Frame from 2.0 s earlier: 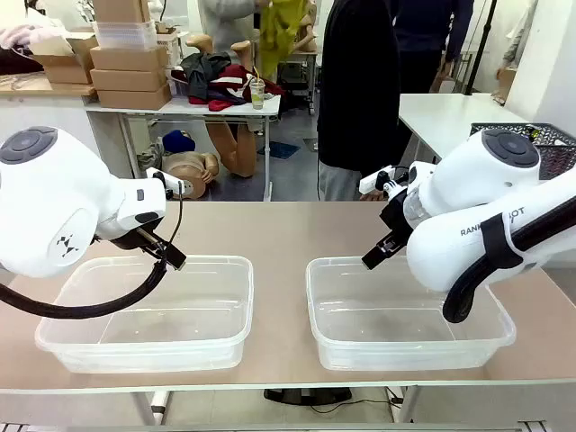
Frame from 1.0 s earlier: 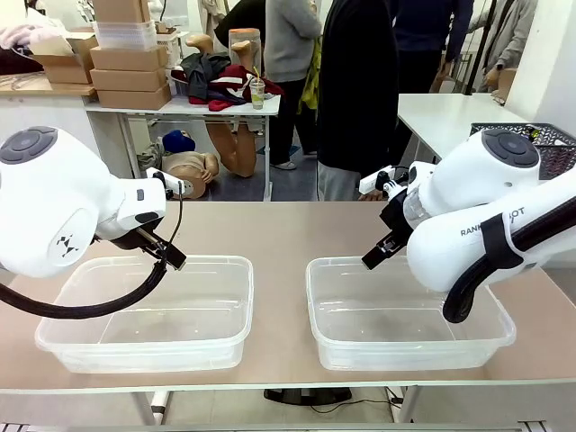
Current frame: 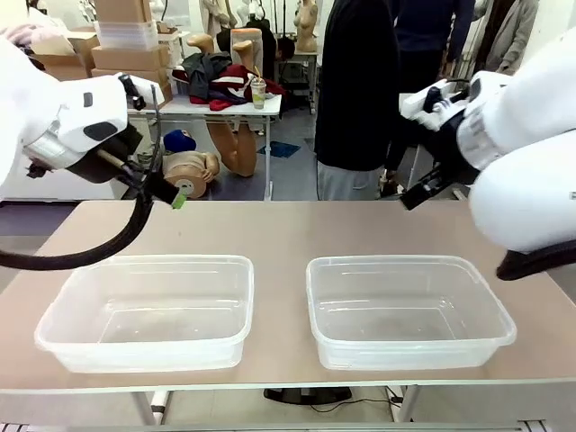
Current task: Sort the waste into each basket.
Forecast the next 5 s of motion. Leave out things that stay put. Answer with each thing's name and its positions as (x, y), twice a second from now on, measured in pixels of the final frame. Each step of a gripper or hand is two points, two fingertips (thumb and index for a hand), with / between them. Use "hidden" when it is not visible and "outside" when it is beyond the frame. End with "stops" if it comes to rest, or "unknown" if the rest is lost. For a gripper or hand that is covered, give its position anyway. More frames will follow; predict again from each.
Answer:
crushed red can: hidden hidden hidden (453, 207) (459, 212) (462, 214) (462, 214) (455, 216) (442, 218) (449, 208) (450, 202)
crushed black can: hidden hidden hidden (482, 210) (488, 216) (489, 215) (487, 216) hidden hidden hidden (455, 222)
hand on the left: outside outside outside (394, 182)/(392, 196) (291, 183)/(293, 193) outside (456, 214)/(451, 227) outside outside outside (444, 195)/(439, 202)
hand on the right: outside outside outside (456, 181)/(472, 177) (466, 178)/(485, 185) outside (477, 197)/(490, 202) outside outside outside (464, 193)/(471, 199)
robot's left gripper: (178, 201)/(144, 182) (205, 191)/(182, 185) (144, 90)/(159, 133) (147, 95)/(161, 138) (143, 97)/(155, 138) (83, 200)/(61, 208) (61, 238)/(33, 235) (75, 255)/(34, 248) (78, 263)/(33, 260) (86, 297)/(43, 295) (82, 295)/(53, 294)
robot's right gripper: (439, 177)/(404, 201) (403, 174)/(371, 179) (411, 145)/(400, 104) (411, 147)/(398, 106) (414, 147)/(401, 106) (280, 230)/(240, 209) (291, 225)/(252, 209) (274, 293)/(224, 292) (273, 291)/(223, 292) (281, 300)/(232, 300) (257, 309)/(243, 310)

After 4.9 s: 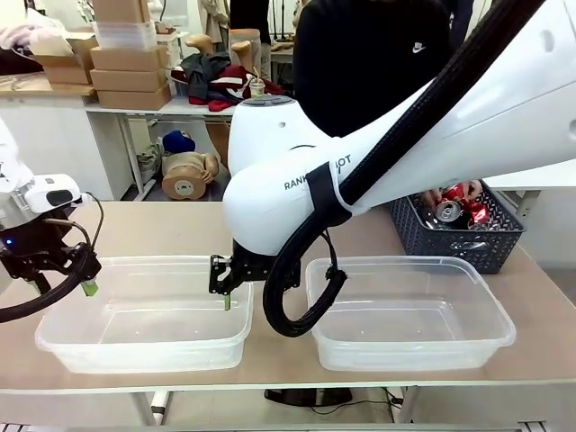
clear plastic bin: (147, 312) (147, 312) (147, 309) (151, 295) (172, 235) (181, 239) (225, 241) (275, 239) (286, 239) stops
crushed red can: (453, 203) (438, 201) (443, 207) (445, 213) (436, 218) (433, 217) (436, 214) (451, 211) (464, 214) (467, 218) (466, 220)
crushed red can: (478, 213) (458, 213) (456, 209) (454, 206) (453, 209) (467, 214) (475, 218) (468, 208) (452, 201) (446, 206) (447, 209)
crushed black can: (459, 222) (439, 221) hidden hidden hidden hidden (462, 212) (449, 217) (435, 219) stops
hand on the left: (442, 195)/(437, 203) (454, 192)/(447, 199) (449, 193)/(441, 207) (445, 193)/(437, 212) (444, 188)/(437, 206) (447, 191)/(448, 207) (451, 190)/(451, 204) (452, 195)/(450, 210) (442, 193)/(438, 208) (443, 185)/(437, 199) (445, 183)/(439, 204)
hand on the right: (465, 193)/(472, 199) (459, 192)/(468, 200) (452, 189)/(462, 194) (446, 186)/(457, 192) (443, 187)/(463, 202) (452, 182)/(473, 190) (460, 187)/(483, 197) (457, 195)/(481, 206) (446, 191)/(462, 201) (456, 198)/(478, 207) (455, 208)/(489, 218)
robot's left gripper: (80, 297)/(55, 296) (83, 301)/(59, 299) (73, 302)/(70, 302) (71, 296)/(68, 296) (90, 222)/(87, 222) (91, 231)/(88, 231) (131, 233)/(128, 233) (200, 228)/(196, 227) stops
robot's right gripper: (262, 309)/(242, 309) (250, 308)/(244, 309) (251, 308)/(246, 308) (254, 300)/(249, 301) (286, 234)/(282, 234) (286, 237)/(281, 237) (327, 225)/(322, 225) (393, 231)/(387, 231) (391, 228)/(386, 228) (390, 229)/(385, 230) (388, 231)/(383, 231)

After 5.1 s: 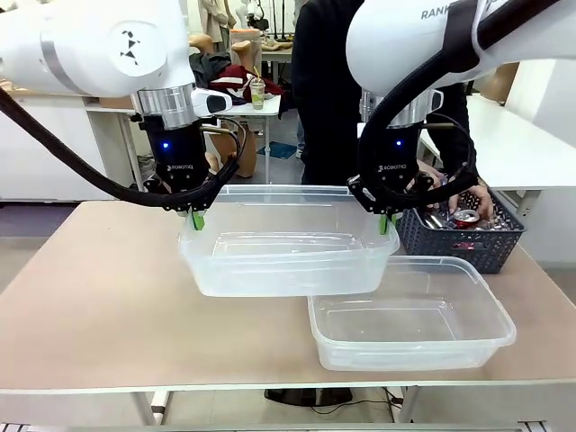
crushed red can: (465, 220) (475, 203) (396, 144) (292, 196) (275, 238) (276, 239) (277, 239) (277, 239) (273, 240) (272, 240) (272, 235)
crushed red can: (447, 209) (452, 198) (455, 199) (450, 182) (419, 166) (359, 193) (298, 220) (286, 226) stops
crushed black can: (433, 219) (434, 219) (436, 217) (436, 215) (436, 204) (434, 182) (432, 159) (323, 163) (336, 224) (347, 238) (347, 234)
hand on the left: (445, 184)/(438, 206) (446, 181)/(441, 196) (371, 137)/(376, 157) (329, 147)/(320, 167) (363, 139)/(363, 162) (367, 136)/(368, 159) (370, 134)/(373, 156) (326, 161)/(299, 172) (318, 158)/(294, 173) (299, 159)/(294, 175) (260, 170)/(266, 181)
hand on the right: (452, 209)/(487, 220) (464, 194)/(489, 201) (426, 138)/(447, 153) (438, 172)/(464, 180) (438, 146)/(464, 153) (430, 144)/(453, 154) (423, 143)/(443, 155) (425, 134)/(424, 151) (449, 135)/(453, 156) (437, 133)/(433, 153) outside

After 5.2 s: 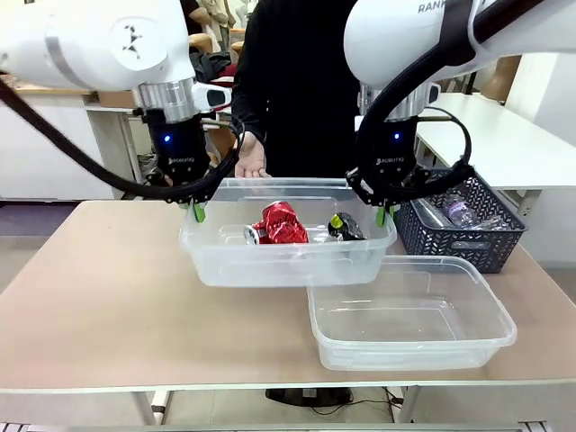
clear plastic bin: (288, 232) (283, 199) (282, 192) (284, 191) (285, 190) (287, 187) (288, 184) (286, 185) (279, 182) (265, 172) (207, 186)
crushed red can: (273, 232) (270, 196) (270, 190) (271, 189) (272, 188) (273, 185) (275, 184) (273, 185) (268, 181) hidden hidden
crushed red can: (284, 223) (278, 189) (278, 182) (280, 182) (281, 180) (282, 178) (284, 176) (281, 177) (276, 174) hidden hidden
crushed black can: (347, 231) (336, 199) (334, 193) (334, 192) (333, 189) (331, 186) (329, 184) (326, 184) (321, 181) hidden hidden
hand on the left: (239, 176)/(248, 184) (224, 146)/(225, 188) (226, 140)/(222, 188) (229, 140)/(225, 188) (232, 139)/(227, 185) (235, 138)/(230, 183) (236, 136)/(233, 182) (235, 138)/(231, 182) (228, 140)/(228, 181) outside outside
hand on the right: outside (355, 156)/(339, 185) (351, 148)/(338, 183) (349, 147)/(338, 183) (347, 146)/(337, 182) (344, 144)/(335, 180) (342, 141)/(334, 179) (339, 141)/(331, 179) (336, 139)/(328, 176) (329, 131)/(327, 173) (334, 151)/(336, 182)
robot's left gripper: (199, 221)/(195, 221) (205, 181)/(202, 181) (206, 183)/(203, 183) (206, 182)/(203, 183) (213, 180)/(196, 182) (223, 157)/(195, 162) (229, 142)/(189, 151) (230, 142)/(189, 151) (229, 142)/(187, 150) (277, 213)/(227, 223) (352, 277)/(300, 285)
robot's right gripper: (386, 224)/(381, 225) (368, 185)/(364, 185) (369, 185)/(365, 185) (369, 184)/(365, 184) (386, 178)/(350, 179) (383, 151)/(339, 148) (388, 141)/(345, 134) (392, 146)/(349, 141) (392, 144)/(349, 139) (453, 196)/(404, 206) (545, 242)/(485, 250)

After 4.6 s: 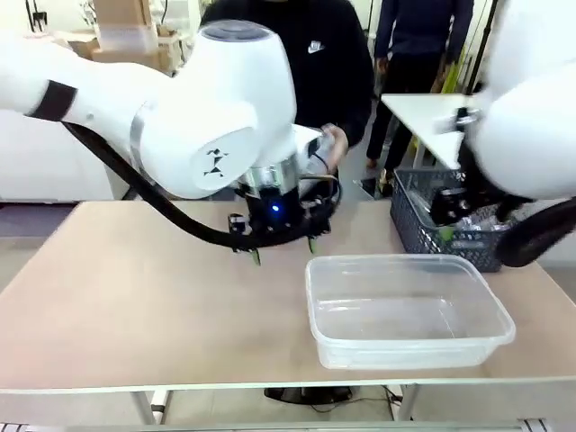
clear plastic bin: (259, 168) (195, 190) (130, 212) (117, 216) stops
clear plastic bin: (408, 312) (408, 312) (408, 312) (408, 312) (408, 312) (408, 312) (406, 313) (403, 309) (395, 289) (387, 268) (375, 251)
dark gray woven basket: (455, 220) (455, 220) (455, 220) (455, 220) (455, 220) (455, 220) (449, 220) (444, 220) stops
hand on the left: outside outside outside outside outside (439, 220)/(455, 222) (440, 224)/(458, 226) (441, 224)/(457, 227) (440, 210)/(443, 220) (438, 195)/(430, 213) (437, 185)/(420, 208)
hand on the right: (327, 128)/(327, 172) (336, 156)/(339, 185) (346, 185)/(350, 197) (359, 189)/(366, 200) (389, 138)/(386, 149) outside outside (433, 178)/(454, 192) (436, 178)/(453, 192) (440, 178)/(452, 192) (442, 179)/(451, 192)
robot's left gripper: (300, 237)/(249, 248) (348, 272)/(296, 281) (344, 299)/(293, 305) (346, 305)/(295, 308) (347, 302)/(296, 306) (343, 305)/(301, 308) (322, 314)/(314, 314) (312, 317)/(305, 317) (311, 312)/(307, 312) (284, 267)/(279, 267) (274, 257)/(269, 257)
robot's right gripper: (483, 215)/(432, 226) (542, 242)/(483, 250) (526, 256)/(470, 262) (525, 268)/(477, 278) (527, 269)/(480, 280) (506, 304)/(468, 310) (489, 307)/(467, 310) (478, 308)/(472, 308) (475, 306)/(473, 307) (477, 277)/(474, 277) (465, 249)/(462, 249)

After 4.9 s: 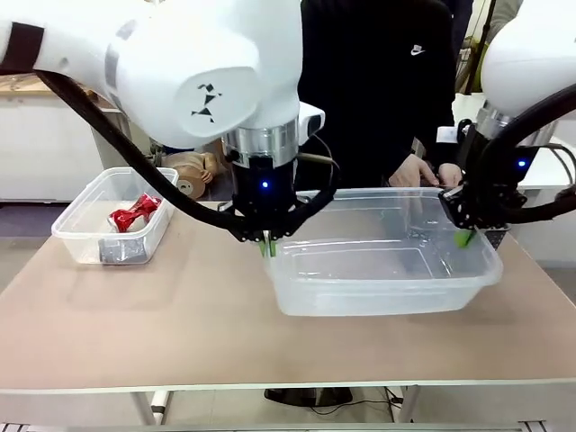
clear plastic bin: (381, 252) (352, 246) (324, 239) (296, 233) stops
plastic bottle with blue cap: hidden hidden hidden (445, 213) (436, 202) (380, 173) (294, 173) (280, 226) stops
clear plastic cup: hidden hidden hidden (454, 225) (451, 224) (448, 223) (446, 216) (389, 178) (308, 169) (321, 235) (329, 237)
clear unlabeled plastic bottle: hidden hidden hidden hidden hidden (428, 220) (428, 220) (430, 220) (435, 205) (402, 156) (313, 158)
hand on the left: (437, 184)/(419, 207) (437, 188)/(425, 213) (437, 193)/(431, 219) (436, 198)/(437, 225) outside outside (309, 146)/(292, 162) (310, 161)/(293, 172) (325, 140)/(307, 157) (343, 127)/(336, 159) (301, 147)/(287, 156)
hand on the right: (443, 178)/(451, 192) (440, 180)/(453, 194) (437, 182)/(455, 196) (434, 184)/(456, 198) (431, 180)/(449, 193) (432, 188)/(452, 203) (433, 198)/(456, 215) (428, 188)/(446, 193) (426, 179)/(440, 186) (401, 139)/(415, 156) (372, 124)/(363, 150)
robot's left gripper: (273, 251)/(268, 252) (259, 238)/(255, 238) (194, 211)/(189, 212) (203, 221)/(198, 222) stops
robot's right gripper: (464, 245)/(461, 246) (448, 241)/(446, 241) (370, 218)/(367, 218) (378, 232)/(375, 231) stops

